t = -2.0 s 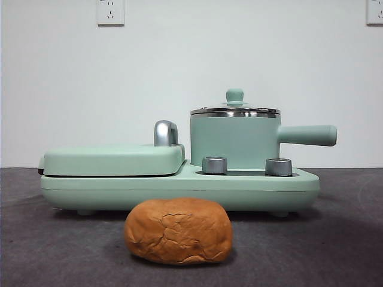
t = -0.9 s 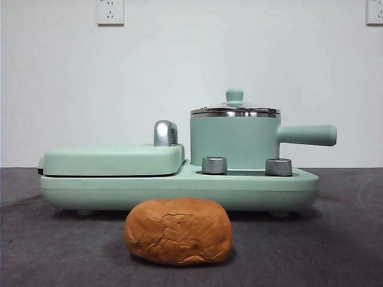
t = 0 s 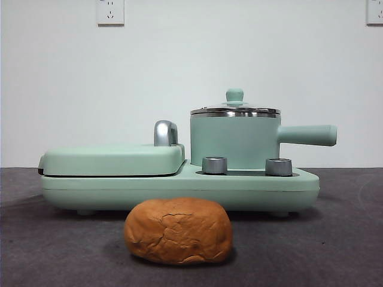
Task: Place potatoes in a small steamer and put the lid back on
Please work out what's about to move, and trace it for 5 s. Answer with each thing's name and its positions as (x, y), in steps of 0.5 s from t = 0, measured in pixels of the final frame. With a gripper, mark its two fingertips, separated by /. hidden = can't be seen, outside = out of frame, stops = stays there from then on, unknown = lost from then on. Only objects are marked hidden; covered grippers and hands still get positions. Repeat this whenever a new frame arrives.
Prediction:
glass lid with green knob: (235, 106) (235, 106) (235, 106) (235, 106) (235, 106) (235, 106) (235, 106) (235, 106) (235, 106) (236, 106) (233, 86)
left gripper: outside outside outside (102, 16)/(120, 7) (130, 35)/(150, 26) (177, 58)/(198, 51) (212, 80)/(233, 75) (225, 96)/(246, 92) (230, 99)/(248, 95) (236, 100)/(248, 97) (235, 77)/(245, 74)

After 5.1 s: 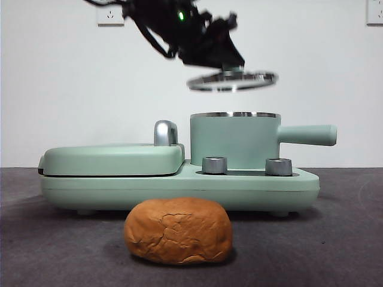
glass lid with green knob: (232, 78) (202, 65) (164, 43) (105, 39) (83, 24) (79, 22) (78, 24) (76, 26) stops
brown potato: (178, 231) (178, 231) (178, 231) (178, 231) (178, 231) (178, 231) (187, 215) (241, 127) (279, 69) (251, 91) (241, 124)
left gripper: (233, 68)/(244, 64) (200, 52)/(215, 47) (163, 28)/(179, 23) (103, 20)/(122, 15) (81, 3)/(100, 2) (76, 1)/(96, 0) (76, 2)/(95, 0) (74, 4)/(94, 0) stops
right gripper: outside outside (351, 5)/(362, 16) (292, 54)/(297, 66) (224, 138)/(243, 134) (193, 204)/(216, 192) (189, 215)/(215, 203) (237, 114)/(272, 112) (271, 60)/(299, 56) (243, 84)/(266, 82) (232, 122)/(251, 121)

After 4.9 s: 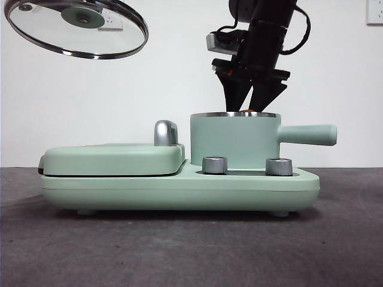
glass lid with green knob: (76, 26) (74, 29) (71, 33) (72, 32) (93, 24) (143, 29) (196, 73) (225, 90) (232, 96) (234, 102) (234, 105)
left gripper: (74, 4)/(94, 0) (72, 7)/(92, 2) (69, 11)/(89, 5) (70, 10)/(90, 5) (91, 3)/(110, 1) (143, 12)/(160, 6) (196, 61)/(211, 55) (226, 81)/(237, 76) (234, 88)/(244, 84) (236, 94)/(246, 90) (237, 100)/(247, 96)
right gripper: (232, 120)/(251, 118) (229, 130)/(251, 130) (226, 40)/(255, 47) (227, 26)/(260, 36) (266, 40)/(299, 49) (309, 51)/(343, 62) (333, 36)/(368, 48) (339, 44)/(373, 54) stops

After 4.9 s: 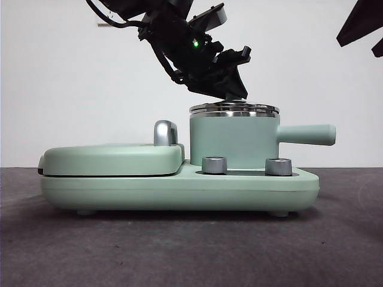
left gripper: (237, 100)/(247, 96) (237, 100)/(247, 96) (237, 100)/(248, 96) (228, 93)/(246, 90) (211, 68)/(235, 59) (184, 37)/(207, 20) (154, 38)/(178, 19) (105, 64)/(132, 40) (53, 84)/(84, 57) (40, 73)/(52, 61) (40, 66)/(44, 60)
right gripper: (339, 44)/(374, 55) (339, 44)/(374, 55) (339, 44)/(374, 55) (339, 44)/(374, 55) (339, 44)/(374, 55) (339, 44)/(374, 55) (337, 43)/(372, 55) (336, 42)/(370, 55) (336, 42)/(370, 55) (345, 44)/(360, 50) (348, 43)/(356, 47)

